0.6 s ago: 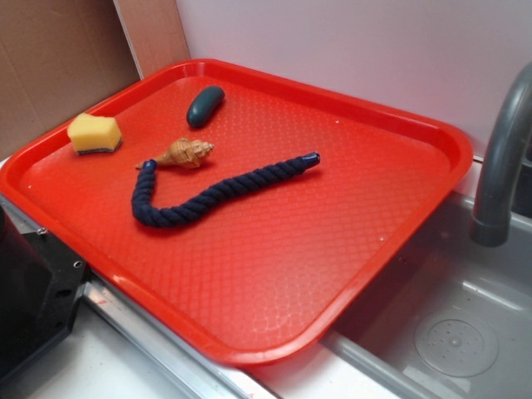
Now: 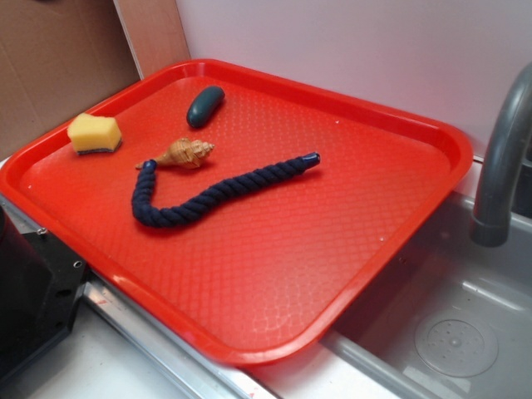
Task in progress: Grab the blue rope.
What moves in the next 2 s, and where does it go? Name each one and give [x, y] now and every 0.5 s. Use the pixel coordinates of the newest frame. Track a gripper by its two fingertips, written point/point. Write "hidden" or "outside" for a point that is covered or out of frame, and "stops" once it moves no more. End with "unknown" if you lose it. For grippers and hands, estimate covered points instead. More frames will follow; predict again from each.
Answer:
dark blue rope: [209, 197] [209, 197] [210, 199] [203, 200] [175, 190]
black robot gripper: outside [228, 167]/[198, 137] [253, 228]/[214, 176] [235, 220]/[205, 179] [198, 209]/[162, 169]

